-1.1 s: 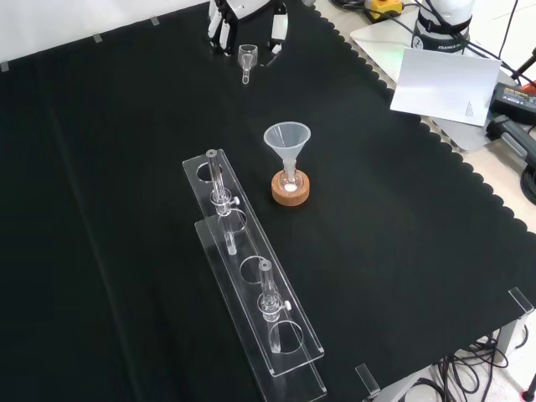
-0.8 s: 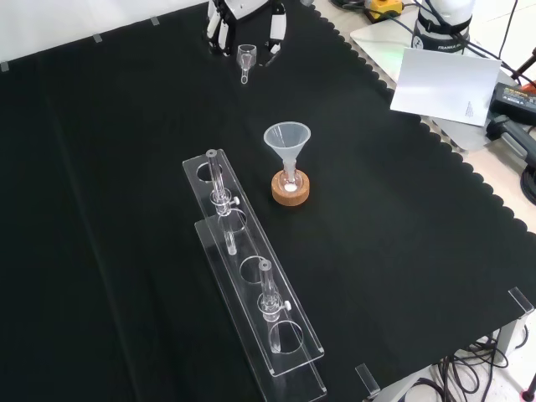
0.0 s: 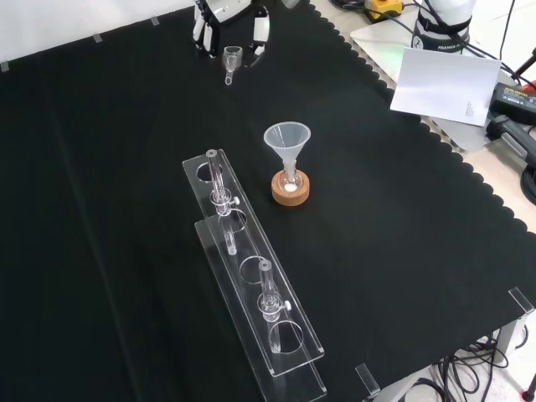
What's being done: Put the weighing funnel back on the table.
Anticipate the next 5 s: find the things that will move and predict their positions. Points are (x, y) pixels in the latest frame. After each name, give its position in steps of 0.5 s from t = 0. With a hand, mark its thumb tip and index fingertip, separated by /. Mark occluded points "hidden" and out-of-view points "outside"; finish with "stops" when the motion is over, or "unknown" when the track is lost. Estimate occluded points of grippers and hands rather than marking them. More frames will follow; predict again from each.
glass weighing funnel: (231, 62) (217, 75) (206, 98) (196, 122) (195, 134) (195, 145) (194, 154) (194, 157) stops
robot hand: (245, 66)/(216, 58) (230, 78)/(202, 71) (220, 101)/(192, 95) (209, 124)/(182, 120) (207, 136)/(181, 132) (207, 146)/(181, 144) (207, 156)/(181, 153) (207, 158)/(181, 156) (207, 159)/(181, 157) (208, 160)/(182, 159) (217, 157)/(167, 159)

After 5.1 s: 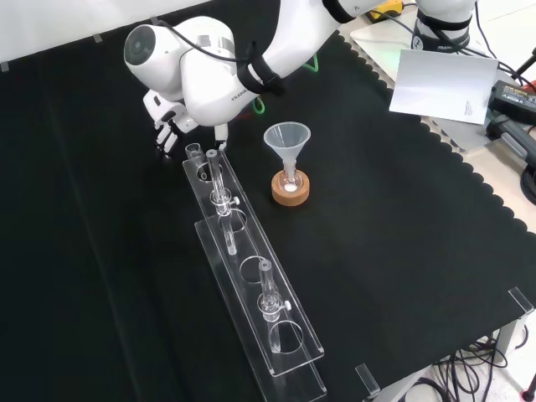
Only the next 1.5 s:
robot hand: (218, 157)/(165, 159) (228, 149)/(165, 149) (236, 128)/(172, 125) (248, 112)/(181, 105)

